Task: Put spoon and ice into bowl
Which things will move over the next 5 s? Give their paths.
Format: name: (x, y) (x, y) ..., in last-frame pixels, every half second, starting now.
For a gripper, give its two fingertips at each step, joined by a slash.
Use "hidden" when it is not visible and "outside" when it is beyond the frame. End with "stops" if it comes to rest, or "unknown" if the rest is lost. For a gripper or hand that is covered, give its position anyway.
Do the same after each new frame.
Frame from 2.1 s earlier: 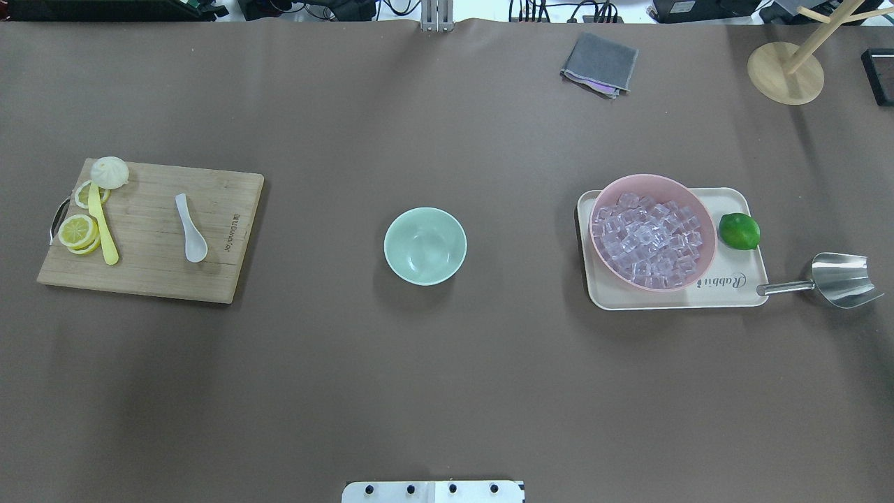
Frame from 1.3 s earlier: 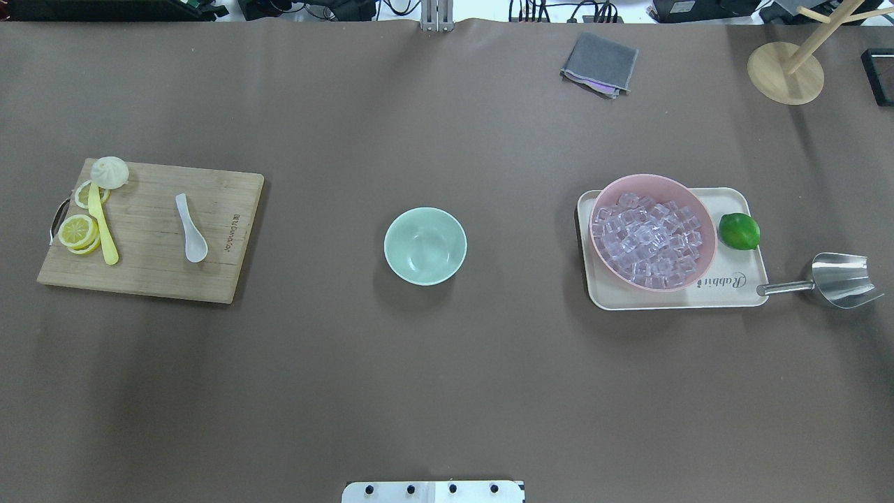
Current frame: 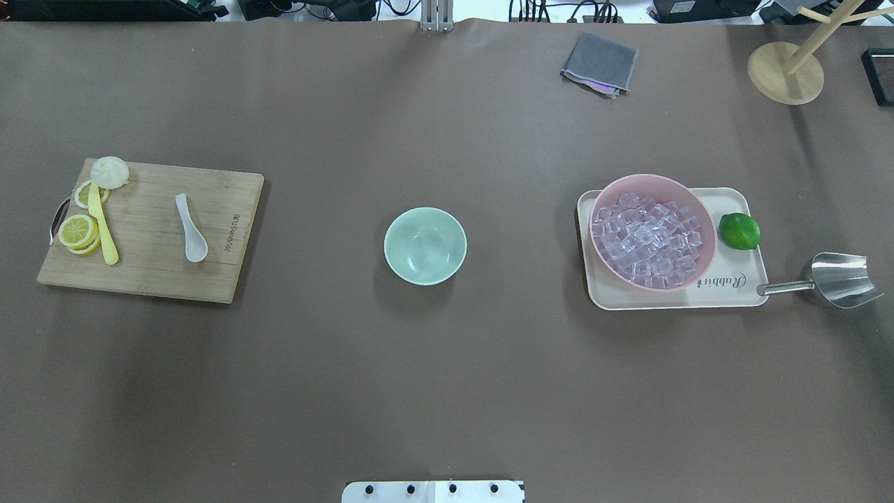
white ceramic spoon: (193, 232) (193, 232) (193, 232) (193, 232) (193, 232) (193, 232) (201, 231) (233, 228) (340, 220) (410, 231) (417, 241)
robot's left gripper: outside outside outside/(21, 163) (71, 195)/(122, 185) (143, 214)/(188, 202) (171, 219)/(206, 210) (190, 217)/(195, 216) (232, 206)/(235, 205) (338, 196)/(342, 195) (400, 203)/(404, 201) (402, 211)/(420, 204)
robot's right gripper: outside (868, 168)/outside (768, 156)/(812, 156) (667, 169)/(704, 166) (617, 185)/(652, 179) (610, 188)/(645, 182) (608, 191)/(643, 184) (605, 189)/(641, 183) (609, 191)/(644, 184) (625, 191)/(660, 179) (626, 200)/(663, 186)

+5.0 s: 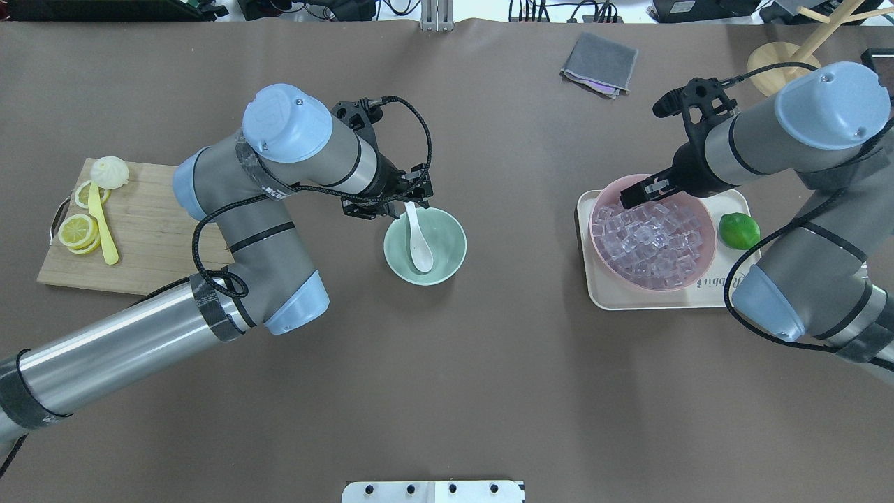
clear ice cube: (634, 242) (634, 242) (634, 242) (636, 241) (643, 231) (598, 224) (502, 224) (407, 225) (424, 241) (440, 256) (444, 260)
robot's left gripper: (401, 211)/(421, 204) (384, 214)/(431, 196) (382, 213)/(429, 196) (378, 212)/(425, 195) (377, 210)/(423, 193) (366, 182)/(413, 162) (259, 153)/(306, 135) (174, 126)/(218, 107) (165, 125)/(209, 106) (33, 116)/(77, 110) outside
robot's right gripper: (626, 202)/(663, 188) (629, 226)/(664, 211) (631, 239)/(658, 227) (635, 240)/(655, 231) (642, 235)/(653, 230) (645, 202)/(656, 197) (511, 206)/(524, 204) (431, 226)/(448, 226) (458, 199)/(507, 201) (696, 162)/(746, 154) outside

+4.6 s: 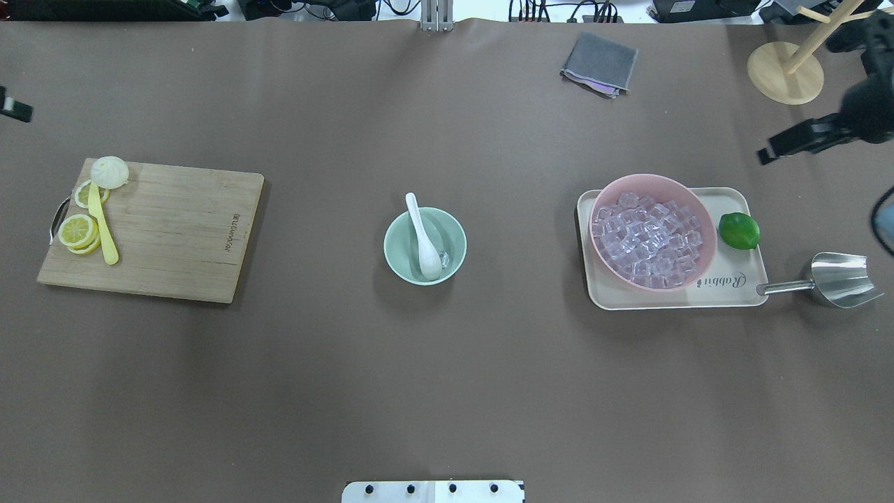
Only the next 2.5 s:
robot's left gripper: outside/(28, 116) outside outside outside outside outside
robot's right gripper: (763, 159)/(811, 149) outside outside outside outside outside

